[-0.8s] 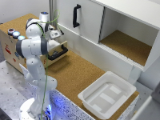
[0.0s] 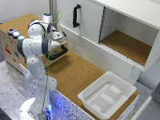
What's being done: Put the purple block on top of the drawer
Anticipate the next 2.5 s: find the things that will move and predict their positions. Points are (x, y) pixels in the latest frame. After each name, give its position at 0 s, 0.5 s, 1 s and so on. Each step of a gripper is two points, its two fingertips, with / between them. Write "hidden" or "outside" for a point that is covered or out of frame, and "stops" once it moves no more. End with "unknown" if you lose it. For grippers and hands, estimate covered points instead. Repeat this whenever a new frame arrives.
gripper: (51, 42)/(44, 45) (50, 43)/(44, 45) (49, 43)/(46, 44) (48, 38)/(45, 39) (45, 27)/(42, 28) (44, 24)/(41, 25)

